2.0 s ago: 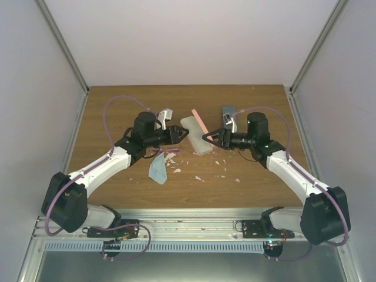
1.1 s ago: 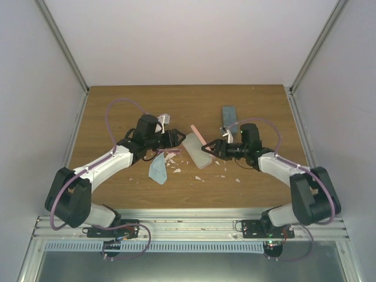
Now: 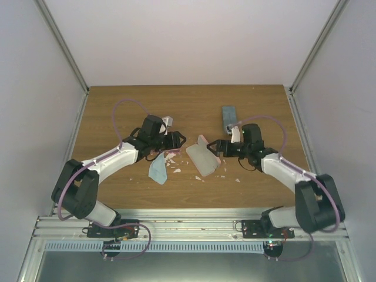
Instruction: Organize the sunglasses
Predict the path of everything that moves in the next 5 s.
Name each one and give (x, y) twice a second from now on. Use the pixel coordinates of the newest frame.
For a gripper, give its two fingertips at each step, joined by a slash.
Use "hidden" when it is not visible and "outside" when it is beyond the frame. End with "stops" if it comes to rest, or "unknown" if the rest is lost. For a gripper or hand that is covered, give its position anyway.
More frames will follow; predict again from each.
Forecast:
pink glasses case: (203, 157) (205, 153) (208, 148) (210, 145) stops
light blue cleaning cloth: (158, 169) (158, 169) (158, 169) (158, 169) (158, 170) (160, 171) (180, 179) (190, 182) stops
robot's left gripper: (175, 141)/(186, 140) (163, 146)/(172, 144) (155, 172)/(165, 169) (157, 176)/(166, 172) (146, 163)/(153, 160) (140, 158)/(147, 153) (159, 163)/(167, 160) (175, 174)/(181, 173) (180, 186)/(182, 186) stops
robot's right gripper: (207, 146)/(220, 146) (184, 168)/(192, 165) (195, 168)/(205, 166) (197, 163)/(208, 160) (163, 173)/(171, 169) (167, 173)/(167, 173) (191, 179)/(191, 179) (203, 183)/(210, 181) (191, 183)/(200, 178) (193, 183)/(206, 175) (212, 170)/(226, 167)

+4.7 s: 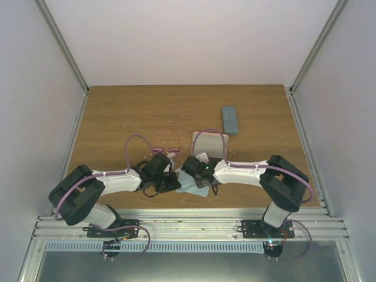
light blue cleaning cloth: (192, 184) (192, 182) (193, 182) (196, 184) (199, 186) stops
robot's left gripper: (179, 186)/(180, 186) (178, 187)/(180, 186) (172, 178)/(176, 177) (173, 175)/(181, 173) (178, 172)/(187, 172) (181, 173)/(188, 173) (183, 173)/(189, 173) (187, 173)/(188, 173) (186, 172)/(186, 172) (184, 177)/(184, 177) (186, 179)/(186, 179)
robot's right gripper: (201, 178)/(215, 171) (209, 168)/(220, 165) (198, 192)/(200, 191) (207, 199)/(213, 196) (209, 174)/(218, 172) (208, 173)/(215, 172) (209, 173)/(213, 172) (210, 172)/(211, 172) (210, 171)/(210, 171) (209, 174)/(209, 174) (211, 178)/(211, 178)

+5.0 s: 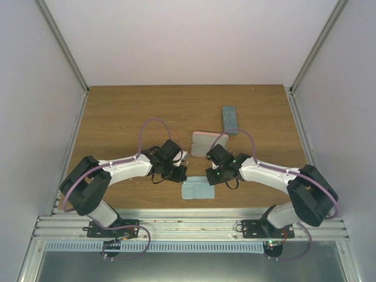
robot's left gripper: (186, 179)/(186, 179) (185, 182)/(185, 182) (185, 187)/(186, 188) (185, 193)/(191, 194) (188, 193)/(189, 193) (185, 187)/(186, 187) (188, 179)/(189, 179) (188, 181)/(189, 181) (185, 180)/(186, 180) (178, 181)/(185, 180) (178, 185)/(184, 184)
robot's right gripper: (211, 178)/(211, 178) (210, 180)/(210, 180) (209, 183)/(210, 183) (200, 190)/(206, 188) (203, 189)/(207, 188) (204, 187)/(208, 187) (208, 176)/(214, 175) (199, 183)/(204, 182) (202, 177)/(207, 176) (207, 181)/(216, 180) (209, 188)/(214, 187)

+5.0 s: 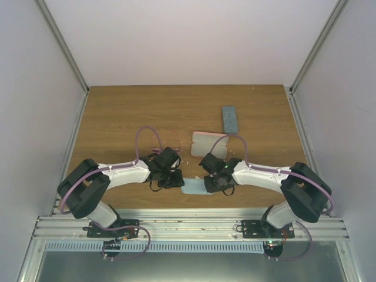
light blue cleaning cloth: (197, 186) (197, 186) (198, 186) (198, 185) (199, 172) (205, 158) (207, 151) stops
robot's left gripper: (178, 185)/(184, 184) (182, 184)/(187, 184) (185, 184)/(188, 183) (186, 183)/(186, 183) (187, 171)/(187, 171) (196, 153)/(196, 153) (198, 147)/(198, 147) (199, 146)/(199, 146) (197, 147)/(198, 147) (194, 146)/(199, 146) (194, 145)/(197, 145)
robot's right gripper: (209, 188)/(214, 187) (210, 187)/(211, 187) (210, 186)/(210, 186) (210, 185)/(210, 185) (213, 169)/(213, 169) (217, 154)/(217, 154) (220, 149)/(220, 149) (220, 149)/(220, 149) (221, 150)/(221, 150) (218, 149)/(226, 149) (215, 147)/(217, 147)

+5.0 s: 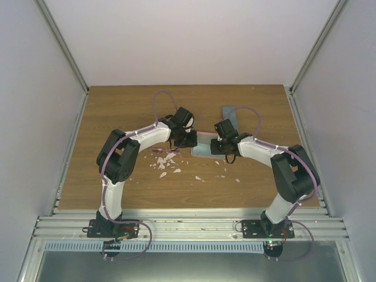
robot's left gripper: (194, 145)/(197, 145) (201, 147)/(203, 147) (198, 148)/(200, 148) (197, 147)/(199, 147) (199, 152)/(200, 152) (197, 152)/(198, 152) (188, 141)/(195, 140) (158, 145)/(165, 142) (160, 155)/(166, 148) (162, 157)/(166, 150) (163, 154)/(166, 148)
robot's right gripper: (214, 148)/(217, 148) (211, 149)/(213, 149) (211, 148)/(214, 148) (219, 148)/(224, 148) (215, 149)/(218, 149) (224, 153)/(226, 153) (222, 145)/(230, 145) (219, 145)/(227, 145) (217, 143)/(226, 144) (218, 146)/(226, 147) (218, 147)/(227, 147)

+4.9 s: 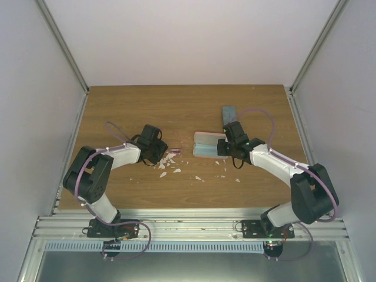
pink sunglasses: (167, 146) (169, 146) (174, 131) (187, 122) (189, 125) (191, 131) (192, 136) (197, 137) (202, 140) (206, 143) (210, 146)
robot's left gripper: (163, 154)/(167, 148) (165, 151)/(166, 150) (168, 134)/(169, 132) (185, 122)/(186, 122) (189, 123)/(190, 123) (190, 130)/(191, 130) (193, 135)/(194, 136) (196, 136)/(197, 137) (206, 142)/(207, 144) (209, 142)/(210, 143) (213, 141)/(214, 143)
robot's right gripper: (218, 147)/(227, 147) (218, 146)/(227, 147) (210, 136)/(217, 135) (200, 135)/(202, 134) (195, 136)/(196, 135) (203, 120)/(206, 119) (192, 126)/(193, 124) (199, 128)/(201, 127) (221, 163)/(224, 163) (223, 163)/(225, 164) (222, 152)/(224, 152)

